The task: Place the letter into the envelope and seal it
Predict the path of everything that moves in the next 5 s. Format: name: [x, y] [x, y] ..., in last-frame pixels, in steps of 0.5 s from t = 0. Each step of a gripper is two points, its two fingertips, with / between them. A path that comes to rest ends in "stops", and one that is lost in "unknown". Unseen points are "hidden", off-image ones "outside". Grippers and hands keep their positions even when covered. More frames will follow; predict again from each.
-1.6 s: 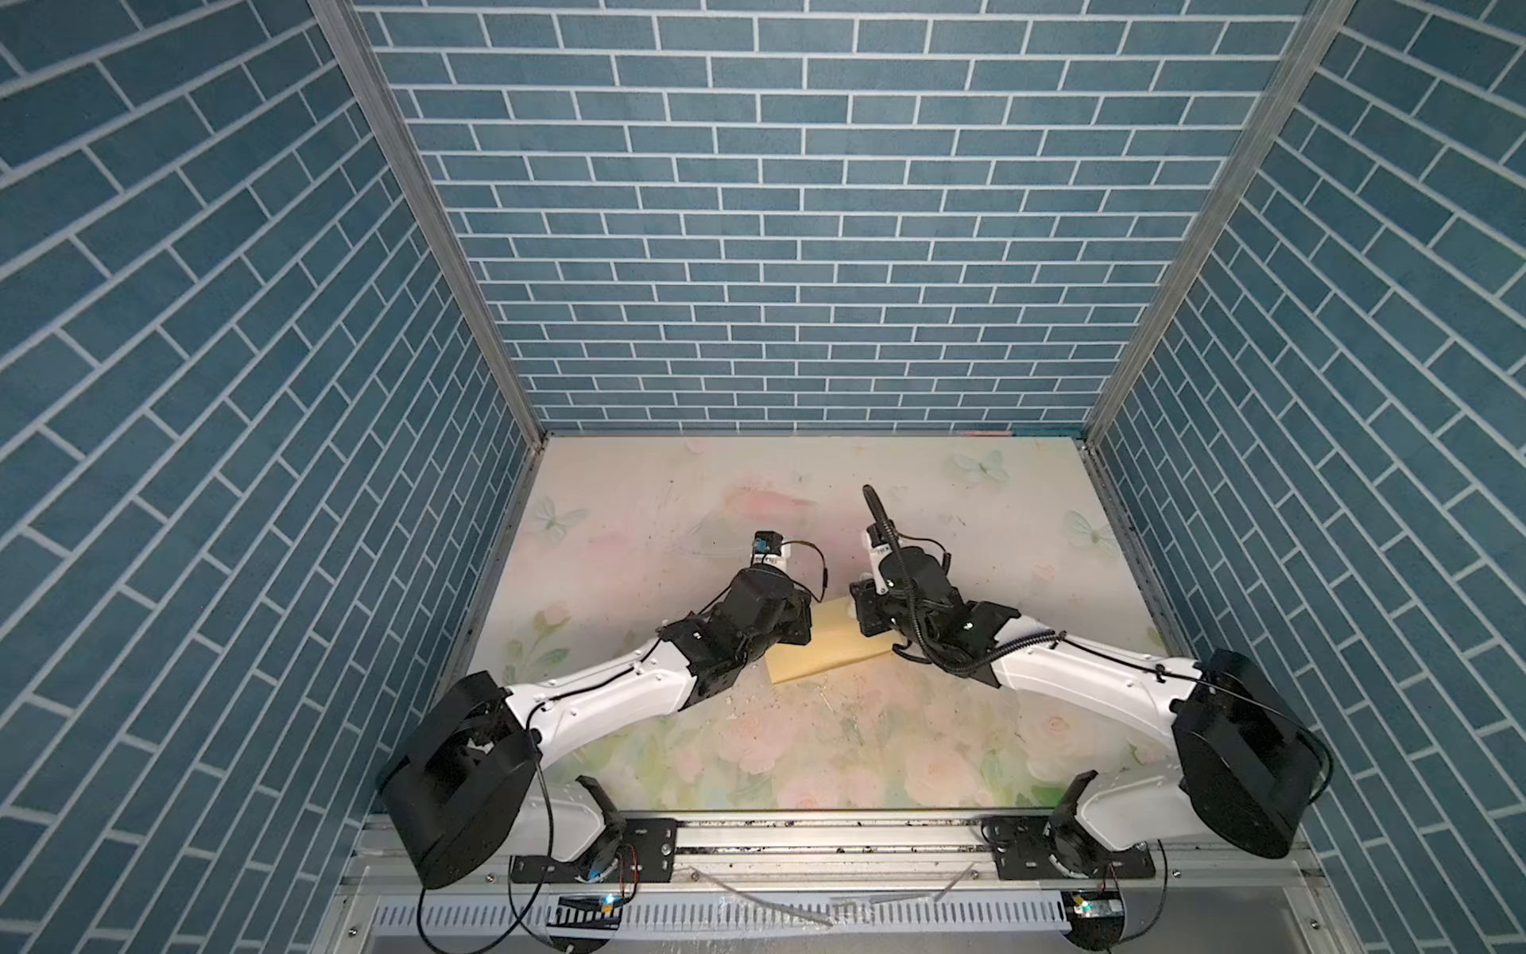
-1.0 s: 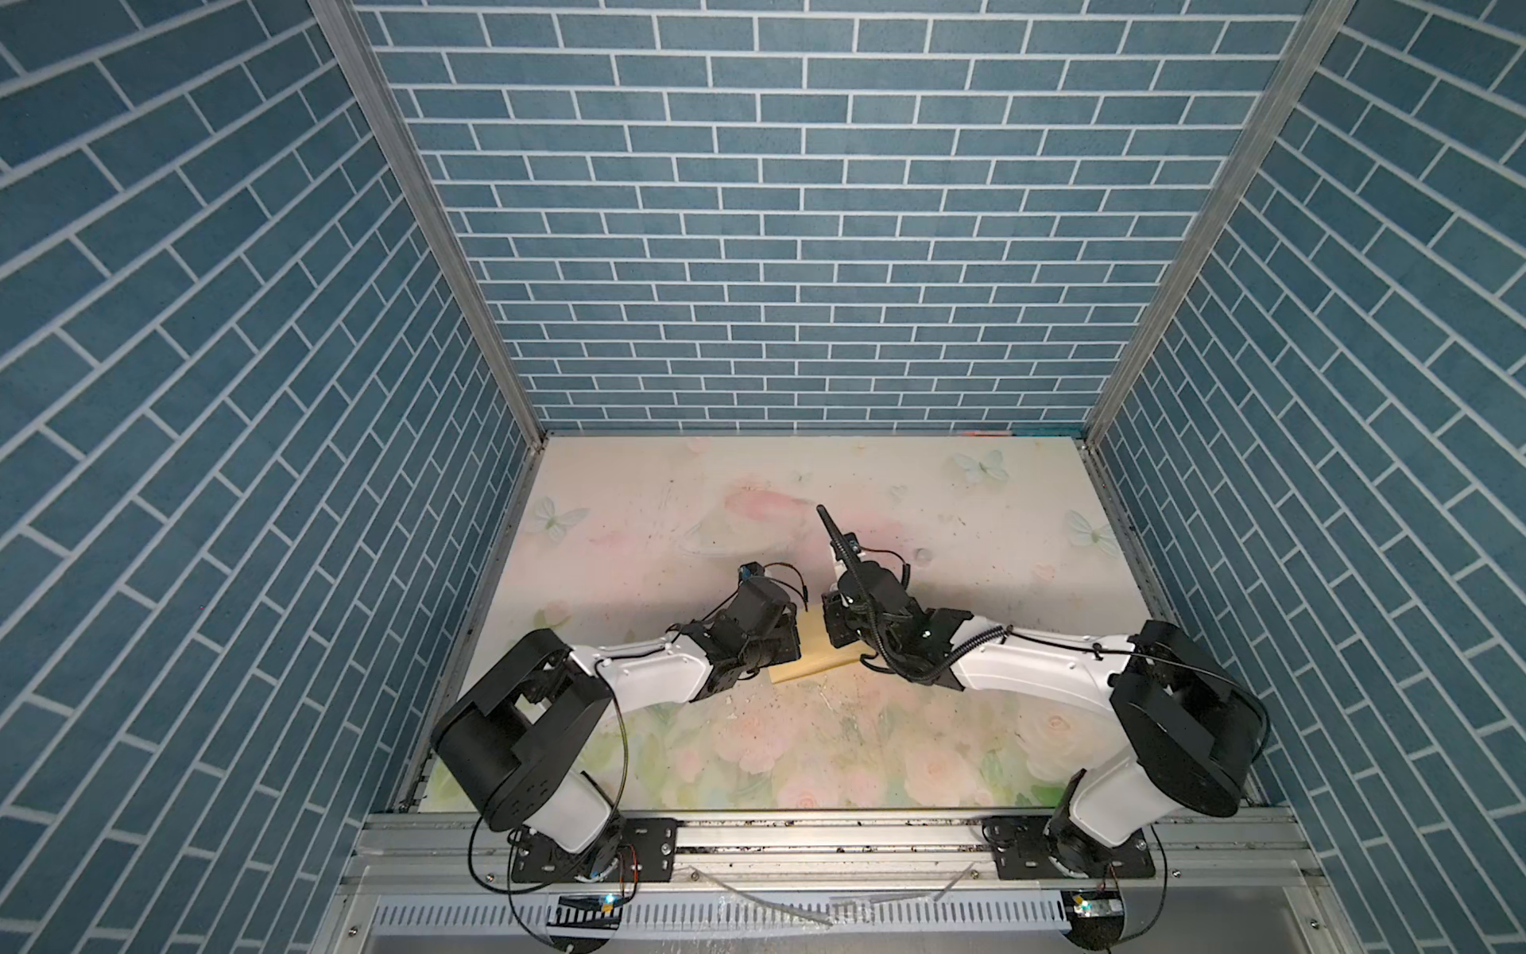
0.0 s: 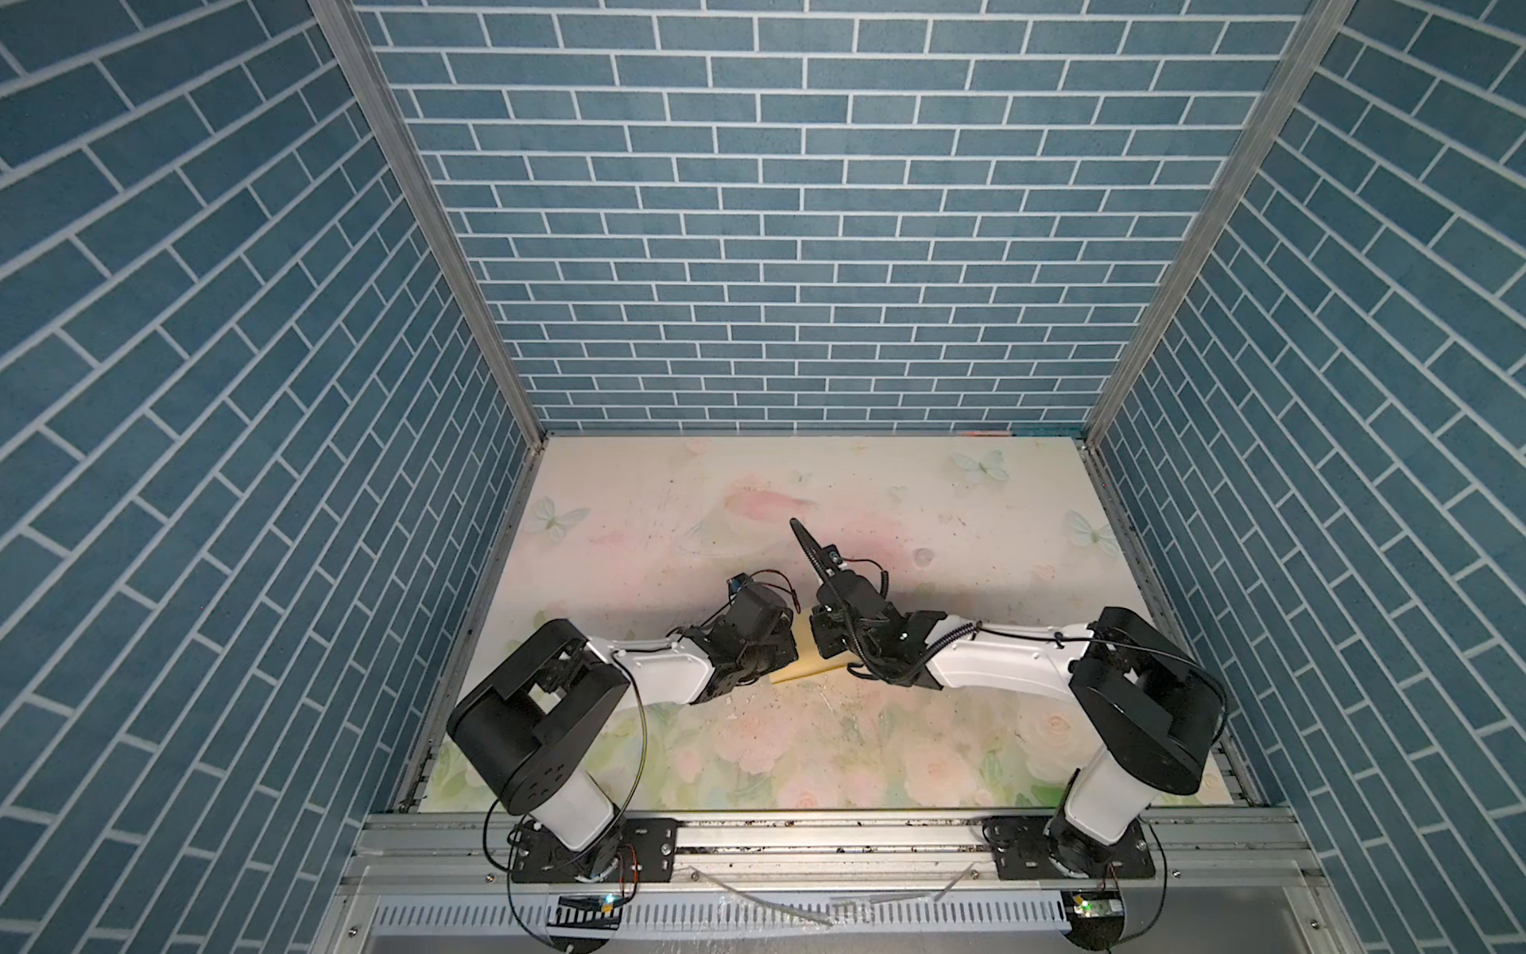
robot's right gripper: [815, 612]/[827, 606] [819, 610]/[832, 605] [826, 607]/[839, 602] [852, 602]/[865, 599] [848, 602]/[861, 598] [830, 602]/[843, 598] [810, 609]/[823, 605] [836, 607]/[849, 604] [848, 607]/[862, 603] [814, 605]/[827, 601] [822, 612]/[835, 608]

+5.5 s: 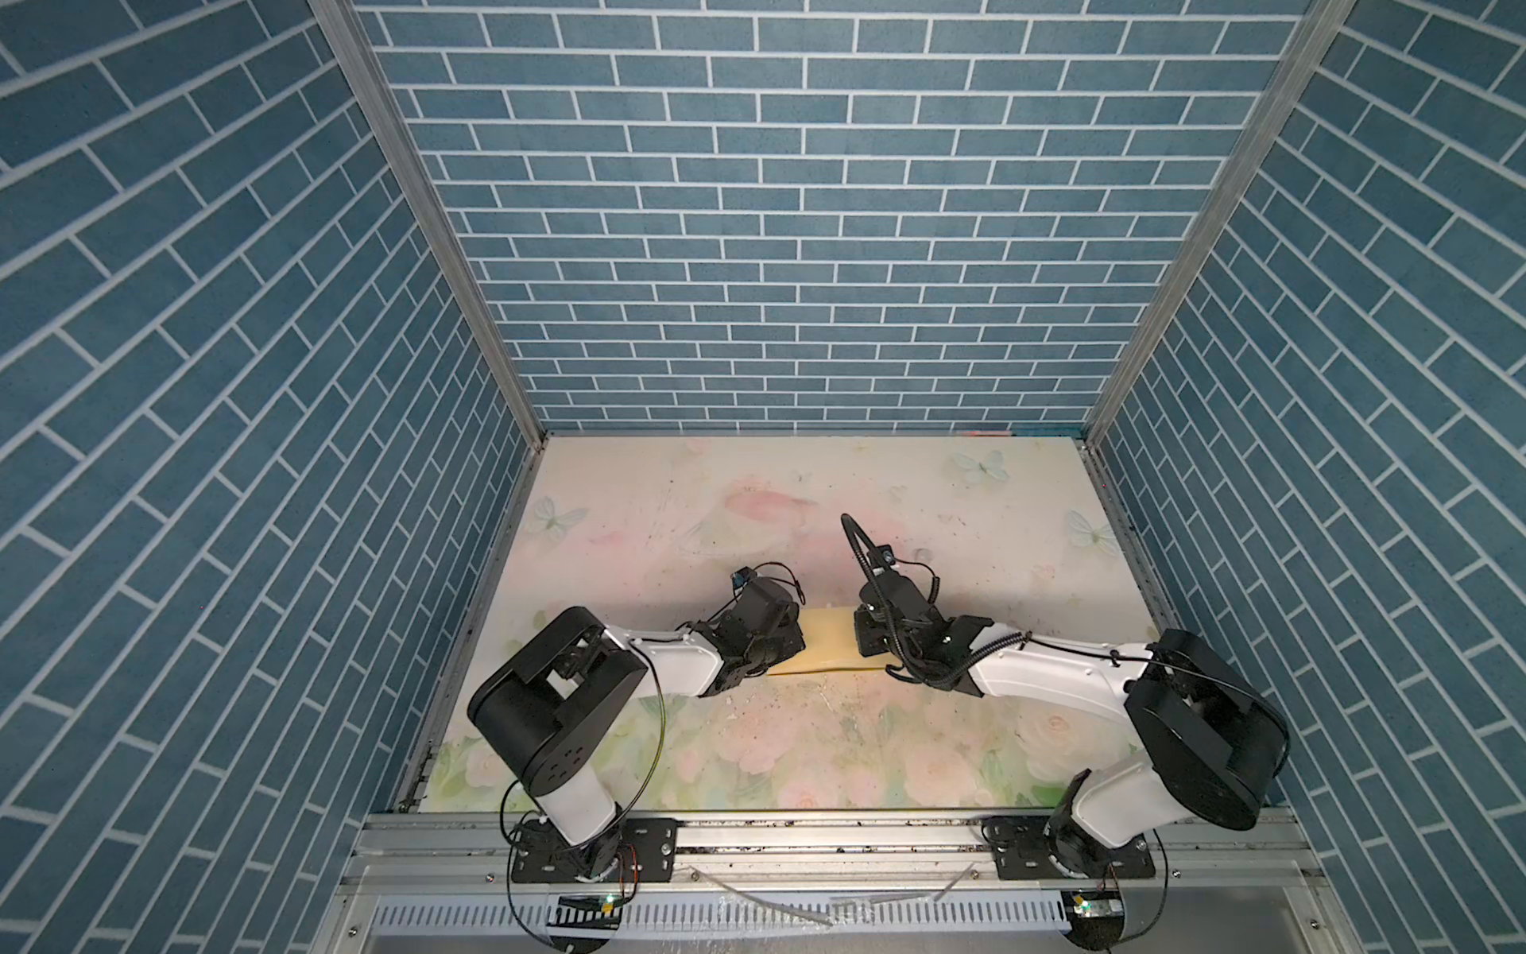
white glue stick: hidden hidden [877, 539] [873, 501] [861, 491] [847, 489] [844, 489] [804, 512] [764, 542] [750, 574] [743, 583]
robot's left gripper: [793, 636]/[794, 636] [787, 639]/[789, 639] [785, 561]/[812, 548] [813, 525]/[822, 486] [831, 522]/[828, 479] [840, 507]/[834, 475] [836, 492]/[832, 476] [795, 506]/[798, 492] [743, 524]/[756, 516] [736, 549]/[750, 543] [725, 553]/[740, 547]
robot's right gripper: [862, 611]/[876, 608] [868, 562]/[882, 560] [888, 522]/[900, 522] [873, 489]/[885, 487] [851, 482]/[862, 478] [836, 487]/[847, 483] [832, 488]/[843, 483] [833, 506]/[866, 490] [875, 576]/[920, 584] [865, 622]/[902, 653] [851, 652]/[875, 679]

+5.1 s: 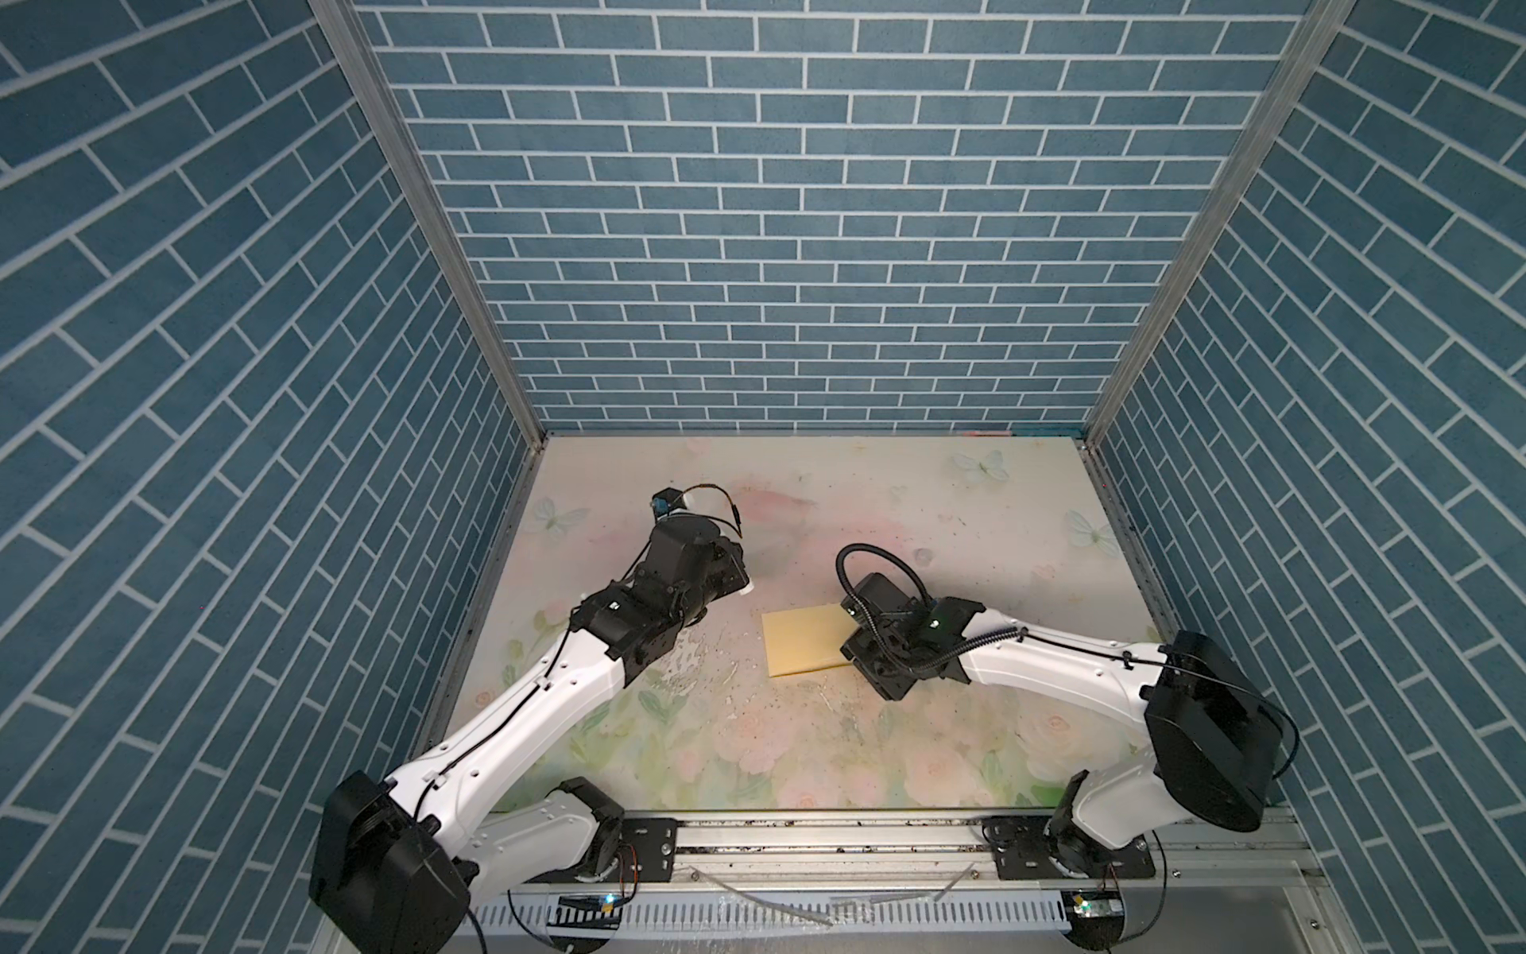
white glue stick: [741, 584] [742, 585] [744, 587] [760, 595] [772, 608] [782, 624] [789, 630] stops
robot's left gripper: [725, 554]/[739, 548] [724, 554]/[739, 548] [726, 559]/[741, 553] [747, 567]/[761, 562] [766, 584]/[780, 580] [780, 602]/[794, 598] stops
robot's right gripper: [848, 652]/[870, 677] [843, 656]/[848, 663] [856, 637]/[857, 637] [863, 624]/[864, 624] [851, 596]/[873, 596] [902, 608]/[904, 608] [876, 620]/[877, 620] [845, 630]/[846, 630] [826, 633]/[827, 634] [817, 637]/[818, 637] [828, 655]/[829, 656]

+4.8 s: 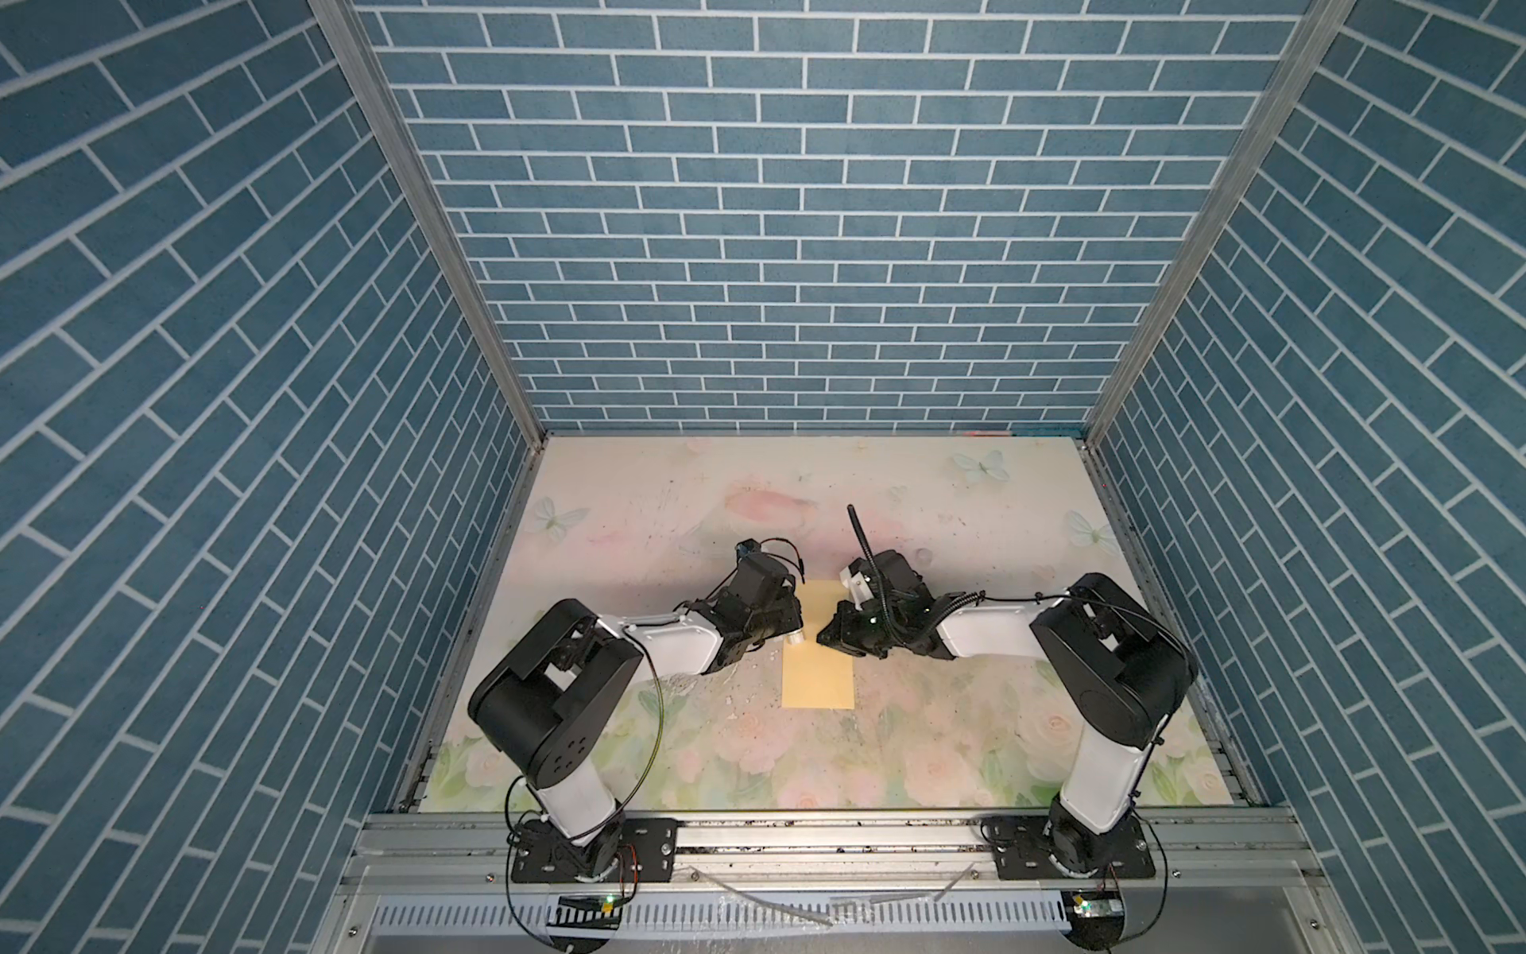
robot's left gripper: [786, 609]/[798, 605] [785, 609]/[798, 605] [785, 609]/[798, 605] [785, 609]/[798, 605] [785, 609]/[798, 605] [785, 609]/[798, 605] [785, 609]/[798, 605] [785, 609]/[798, 605] [785, 609]/[798, 605] [784, 607]/[797, 604] [789, 538]/[803, 536]
robot's right gripper: [817, 641]/[819, 641] [833, 663]/[834, 663] [817, 641]/[817, 641] [829, 619]/[829, 620] [816, 634]/[817, 634] [828, 653]/[829, 653] [823, 650]/[824, 650] [828, 651]/[829, 651] [828, 651]/[829, 651] [830, 621]/[832, 622] [845, 544]/[862, 545]

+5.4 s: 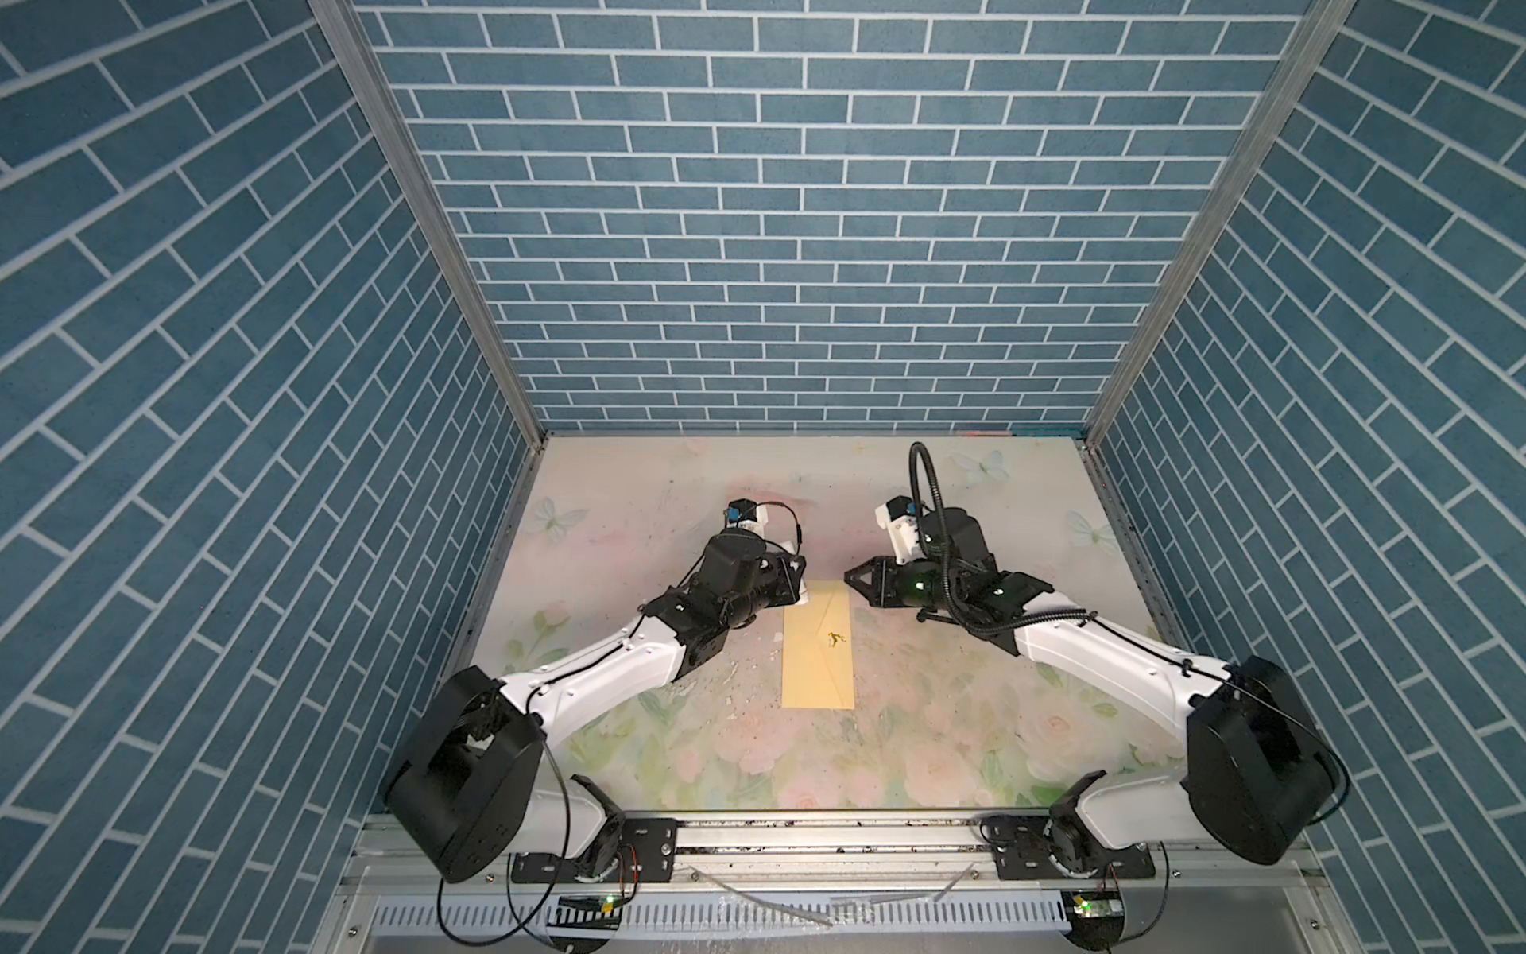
white glue stick: [799, 589] [797, 617] [796, 628] [796, 630] [796, 630] [796, 630] [799, 600] [802, 563] [813, 546] [824, 542] [827, 537]
robot's left gripper: [790, 562]/[804, 560] [791, 590]/[804, 587] [789, 605]/[802, 602] [789, 607]/[802, 603] [789, 606]/[802, 602] [789, 606]/[802, 602] [789, 606]/[802, 602] [797, 552]/[810, 547] [812, 535]/[818, 523] stops
robot's right gripper: [845, 577]/[850, 577] [828, 634]/[829, 634] [821, 643]/[821, 643] [816, 642]/[817, 642] [822, 649]/[823, 649] [817, 630]/[817, 630] [819, 625]/[819, 625] [832, 567]/[858, 558] [821, 592]/[851, 555] [815, 557]/[839, 533] [815, 538]/[828, 526]

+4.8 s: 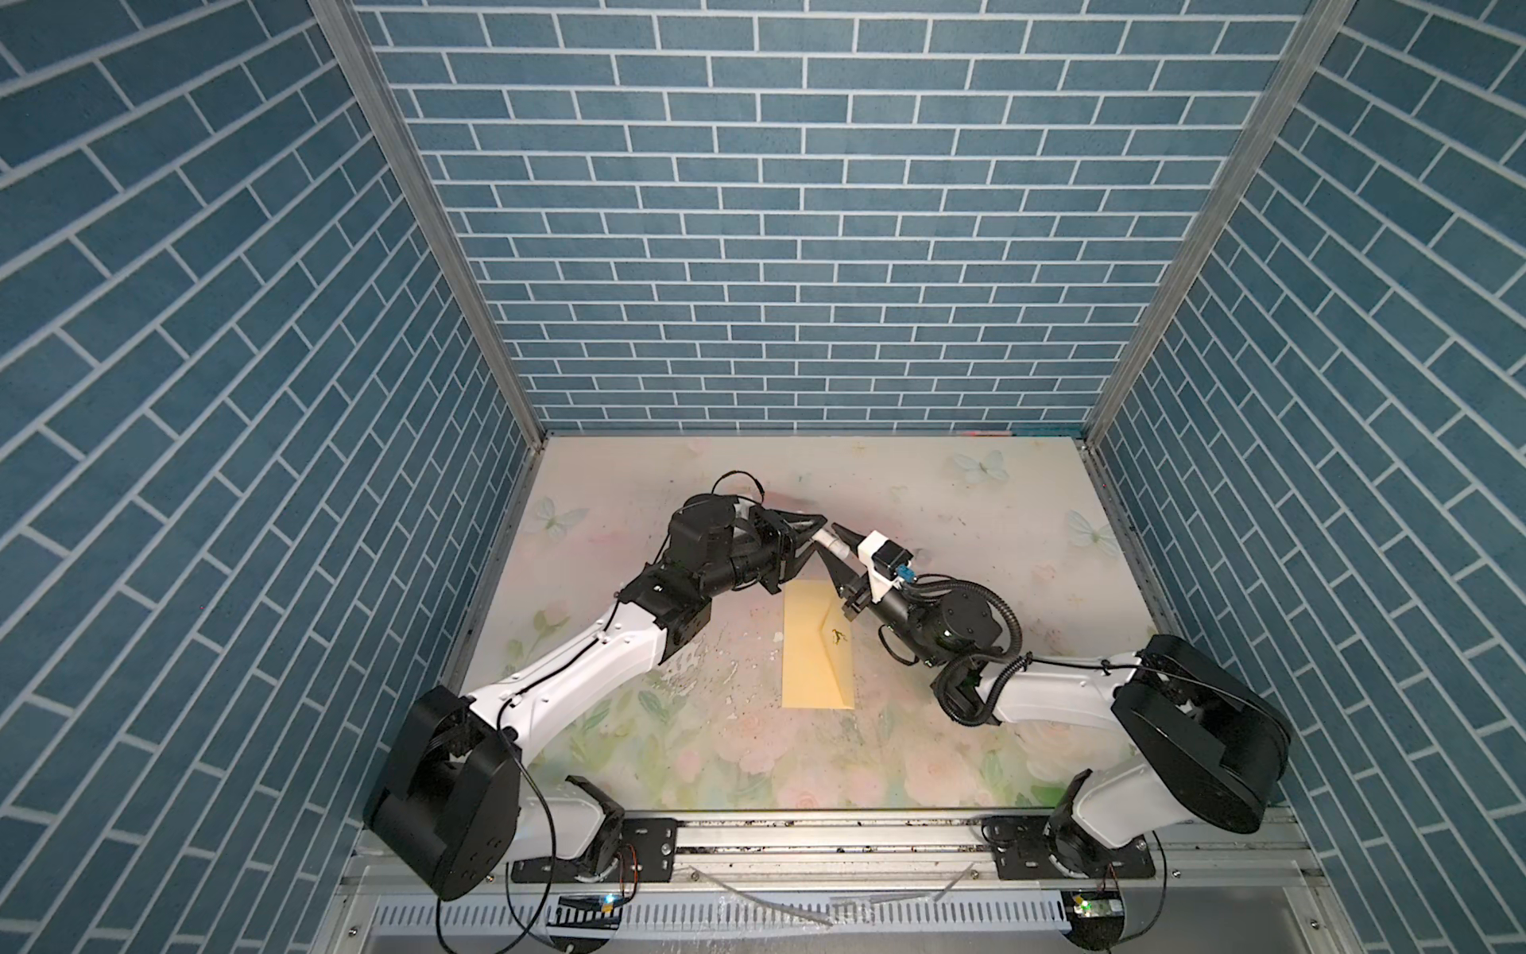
white glue stick: [827, 539] [833, 527] [837, 579] [828, 629] hidden hidden hidden hidden hidden hidden hidden
robot's left gripper: [822, 534]/[824, 519] [818, 540]/[822, 515] [764, 571]/[783, 552] [784, 594]/[785, 593] [796, 603]/[797, 602] [796, 607]/[797, 606] [799, 603]/[800, 602] stops
robot's right gripper: [816, 542]/[833, 527] [820, 536]/[834, 525] [831, 557]/[844, 548] [820, 620]/[832, 613] [809, 626]/[822, 619] [812, 622]/[825, 615] [821, 614]/[834, 608] [819, 596]/[833, 591] [813, 568]/[827, 565] [815, 575]/[829, 572] [820, 589]/[834, 585]

